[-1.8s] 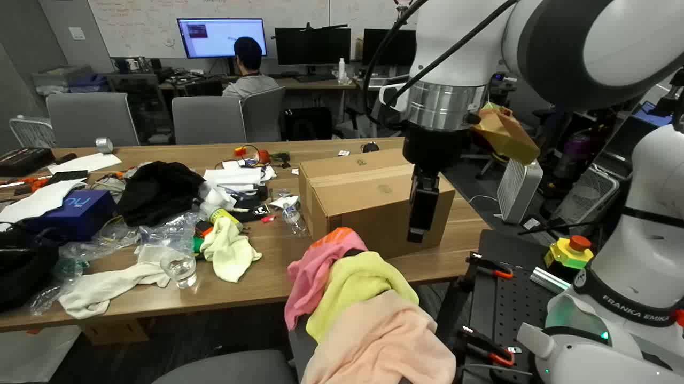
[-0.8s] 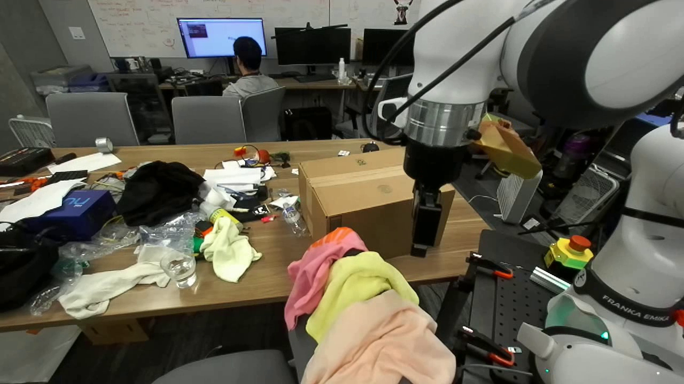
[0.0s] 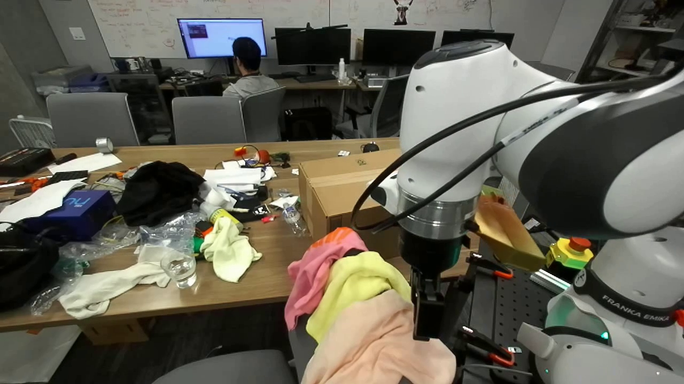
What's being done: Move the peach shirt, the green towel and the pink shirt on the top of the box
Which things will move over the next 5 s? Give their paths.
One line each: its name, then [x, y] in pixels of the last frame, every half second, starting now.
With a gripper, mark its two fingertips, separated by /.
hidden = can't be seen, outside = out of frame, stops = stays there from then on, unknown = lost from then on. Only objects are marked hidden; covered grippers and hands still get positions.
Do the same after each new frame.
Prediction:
peach shirt: [377, 347] [377, 347] [375, 348] [373, 349] [368, 346] [353, 322] [329, 264] [304, 205] [312, 166] [341, 139] [372, 121]
gripper: [414, 284]/[420, 332] [416, 310]/[422, 366] [416, 330]/[423, 380] [417, 344]/[420, 362] [406, 341]/[407, 348] [353, 288]/[352, 295] [319, 236]/[317, 242] [300, 153]/[296, 156] [317, 108]/[312, 110] [348, 88]/[344, 89] [383, 72]/[379, 73]

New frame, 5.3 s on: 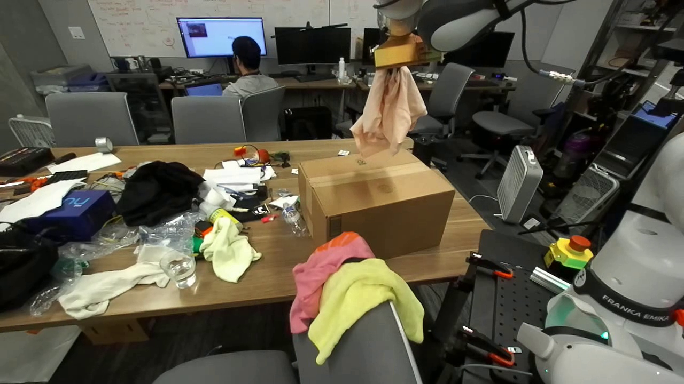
peach shirt: [389, 113] [390, 137] [391, 161] [392, 177] stops
gripper: [396, 69]/[392, 69] [408, 68]/[397, 70] [410, 80]/[382, 88] [385, 143]/[353, 159] [392, 198]/[367, 225] [415, 249]/[398, 283] [426, 285]/[418, 330] [403, 293]/[401, 342] [375, 276]/[373, 323] [367, 267]/[362, 299] [363, 279]/[361, 286]

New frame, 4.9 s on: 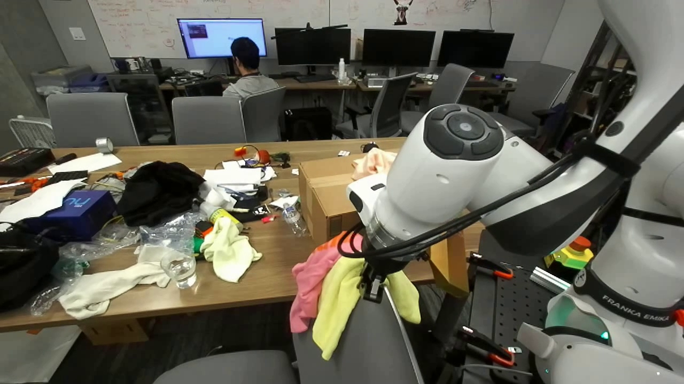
yellow-green towel: [361, 294] [362, 292] [344, 289] [310, 256] [280, 221] [285, 167] [315, 121] [353, 98] [386, 90] [403, 100] [404, 130]
gripper: [363, 277]/[361, 288] [353, 278]/[353, 280] [319, 253]/[318, 256] [295, 215]/[293, 217] [279, 171]/[277, 173] [289, 122]/[287, 123] [323, 84]/[321, 84] [363, 55]/[361, 56] [399, 43]/[397, 44] [424, 49]/[412, 52] [427, 67]/[398, 79]

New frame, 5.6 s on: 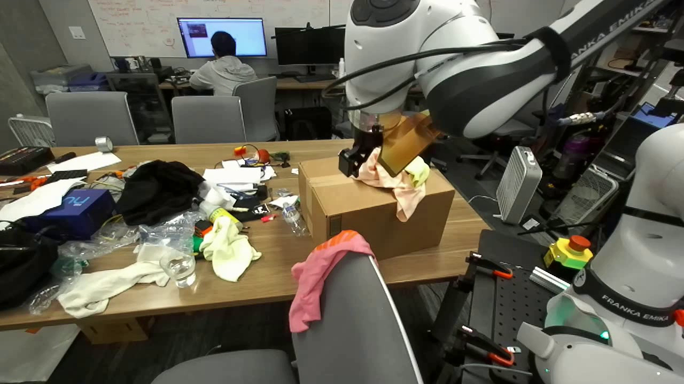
pink shirt: [326, 272] [326, 272] [326, 272] [326, 272] [326, 272] [326, 272] [326, 272] [325, 272] [324, 272] [320, 265] [312, 245]
gripper: [382, 146]/[355, 171] [387, 197]/[368, 232] [395, 237]/[388, 279] [381, 263]/[378, 307] [349, 246]/[342, 288] [334, 221]/[323, 260] [340, 223]/[329, 261] [345, 225]/[336, 252] [340, 236]/[339, 242] [331, 231]/[330, 232] [301, 194]/[300, 195]

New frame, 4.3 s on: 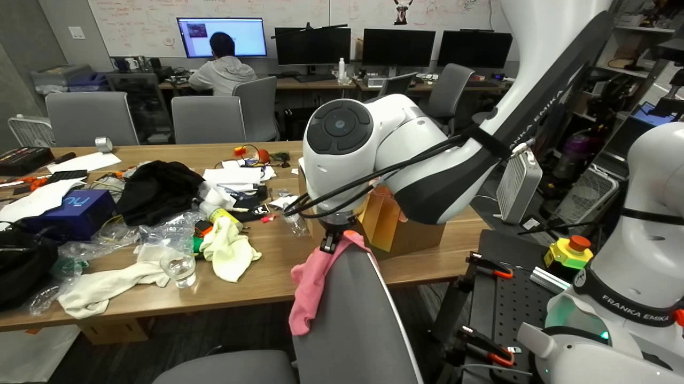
pink shirt: [323, 272] [316, 252] [300, 229] [283, 201] [281, 167] [303, 146] [329, 128] [354, 110] [354, 139] [353, 172] [353, 178]
gripper: [336, 235]/[336, 237] [310, 208]/[309, 209] [291, 167]/[290, 168] [280, 126]/[279, 127] [284, 90]/[282, 90] [311, 65]/[309, 65] [340, 47]/[339, 48] [366, 41]/[365, 41] [375, 40]/[370, 41] [385, 40]/[360, 48] [382, 68]/[351, 81]

